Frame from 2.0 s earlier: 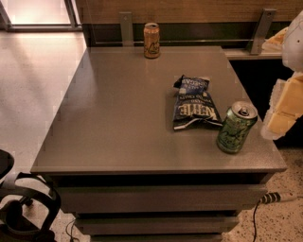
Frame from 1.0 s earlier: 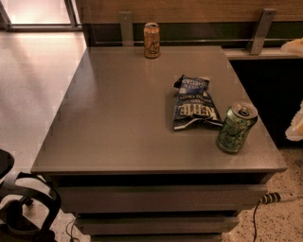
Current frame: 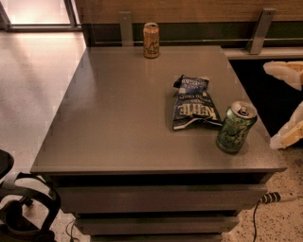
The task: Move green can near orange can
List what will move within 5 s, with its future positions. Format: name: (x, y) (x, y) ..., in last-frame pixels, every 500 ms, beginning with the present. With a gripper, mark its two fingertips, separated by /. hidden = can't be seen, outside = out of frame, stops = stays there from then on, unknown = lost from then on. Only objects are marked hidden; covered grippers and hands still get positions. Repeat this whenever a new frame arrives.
robot gripper: (274, 144)/(267, 67) (263, 146)/(258, 74) (258, 146)/(253, 78) (254, 146)/(250, 81) (254, 150)/(253, 85) (255, 153)/(256, 88) (249, 155)/(253, 91) (239, 151)/(244, 99) (231, 137)/(238, 112) (229, 133)/(237, 112) (229, 131)/(236, 111)

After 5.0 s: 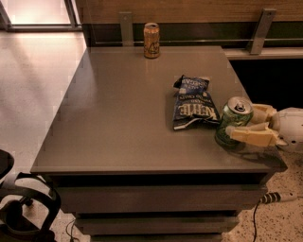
green soda can: (234, 122) (235, 119) (237, 99) (238, 74) (234, 48) (221, 30) (208, 23) (203, 24) (195, 26) (187, 31) (180, 36)
robot gripper: (229, 131)/(236, 111) (229, 127)/(237, 107) (232, 107)/(239, 88) (233, 81)/(239, 64) (229, 52)/(234, 39) (214, 35)/(220, 23) (200, 26)/(206, 17) (195, 27)/(201, 18) (187, 28)/(194, 20) (180, 32)/(186, 24) (174, 37)/(180, 30)

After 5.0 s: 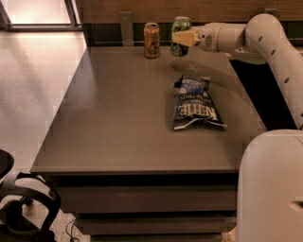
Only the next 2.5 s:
green soda can: (180, 36) (178, 40) (177, 43) (175, 44) (174, 45) (173, 46)
robot gripper: (174, 37)/(180, 30) (172, 41)/(178, 34) (170, 44)/(177, 37) (169, 45)/(175, 38) (167, 47)/(174, 40) (166, 48)/(173, 41)

